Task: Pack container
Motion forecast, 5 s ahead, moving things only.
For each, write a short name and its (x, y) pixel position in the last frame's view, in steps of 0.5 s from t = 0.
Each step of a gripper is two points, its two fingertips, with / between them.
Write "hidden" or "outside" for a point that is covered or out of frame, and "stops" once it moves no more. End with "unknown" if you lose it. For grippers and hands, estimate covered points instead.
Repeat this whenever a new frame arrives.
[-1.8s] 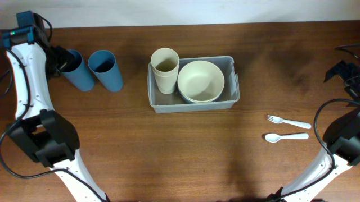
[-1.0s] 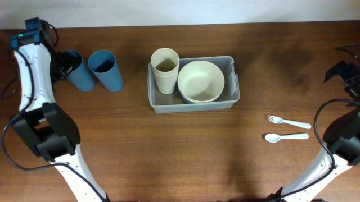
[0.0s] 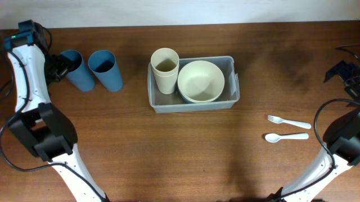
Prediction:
blue cup: (77, 70) (76, 72) (72, 76) (74, 70) (103, 60) (137, 64) (161, 81) (163, 84) (165, 87) (169, 89) (169, 89)
robot's left gripper: (52, 94)/(71, 75) (56, 91)/(68, 79) (62, 85)/(62, 85) (49, 77)/(50, 77) (44, 57)/(44, 57) (131, 73)/(131, 73) (145, 80)/(145, 80) (151, 82)/(151, 82) (144, 82)/(153, 82) (132, 70)/(146, 70) (78, 58)/(112, 50)

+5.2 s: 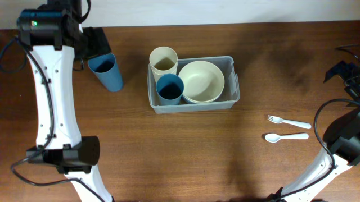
blue cup: (106, 70) (106, 70) (106, 70) (106, 70) (106, 70) (105, 71) (104, 70) (124, 69) (148, 70) (165, 75) (161, 82)
robot's left gripper: (70, 62)/(102, 50) (79, 71)/(105, 56) (77, 78)/(100, 62) (78, 78)/(101, 62) (82, 81)/(104, 66) (90, 77)/(97, 72) (93, 74)/(93, 74) (84, 50)/(84, 50) (94, 47)/(94, 47) (144, 76)/(144, 76) (145, 82)/(145, 82)

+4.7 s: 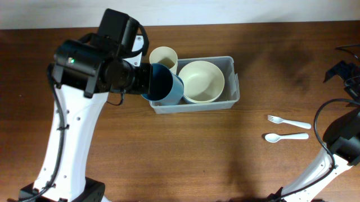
blue cup: (161, 83) (160, 81) (164, 82) (170, 85) stops
robot's left gripper: (144, 84)/(144, 84) (143, 81)/(143, 81) (142, 77)/(149, 77) (134, 71)/(154, 72) (86, 63)/(123, 58) (32, 79)/(72, 60) (37, 87)/(77, 68) (16, 90)/(60, 69) (7, 90)/(51, 67) (7, 88)/(50, 66) outside/(39, 55)
robot's right gripper: (325, 83)/(346, 104) (325, 83)/(346, 104) (325, 83)/(346, 104) (325, 83)/(346, 104) (325, 83)/(346, 104) (325, 83)/(346, 104) (325, 83)/(346, 104) (325, 83)/(346, 104) (325, 75)/(344, 97) (319, 75)/(337, 98) (334, 77)/(354, 104)

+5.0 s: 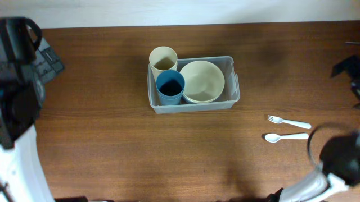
robot's left gripper: outside/(39, 55) outside/(34, 63) stops
robot's right gripper: (334, 77)/(354, 104) (322, 103)/(341, 134) (303, 115)/(311, 144) (306, 122)/(309, 150) (303, 126)/(306, 153) (297, 131)/(301, 156) (297, 128)/(301, 153) (294, 132)/(298, 157) (293, 131)/(297, 155) (290, 129)/(295, 153) (290, 130)/(295, 153)

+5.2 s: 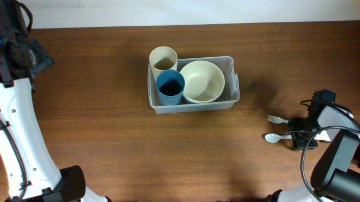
white plastic spoon: (286, 137) (286, 141) (286, 148) (296, 131) (273, 114) (250, 96) (230, 83) (225, 88) (222, 90) stops
robot's right gripper: (291, 135)/(294, 149) (292, 141)/(292, 144) (291, 149)/(291, 149) (302, 127)/(302, 127) (270, 61)/(271, 61) (245, 60)/(246, 60) (232, 60)/(233, 60) (228, 66)/(233, 66) (244, 52)/(274, 58) (313, 84)/(324, 112) (310, 104)/(307, 129)

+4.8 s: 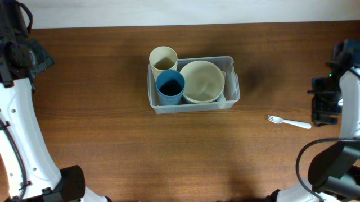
white plastic fork: (289, 122) (289, 122) (289, 122) (289, 122) (289, 122) (289, 122) (289, 122) (289, 127) (295, 108) (270, 75) (241, 69)
robot's right gripper: (316, 97)/(317, 123) (306, 108)/(302, 132) (301, 113)/(297, 137) (301, 113)/(296, 136) (298, 116)/(294, 138) (293, 116)/(290, 139) (292, 121)/(290, 134) (291, 129)/(291, 129) (297, 117)/(297, 117) (275, 55)/(275, 55) (236, 57)/(236, 57)

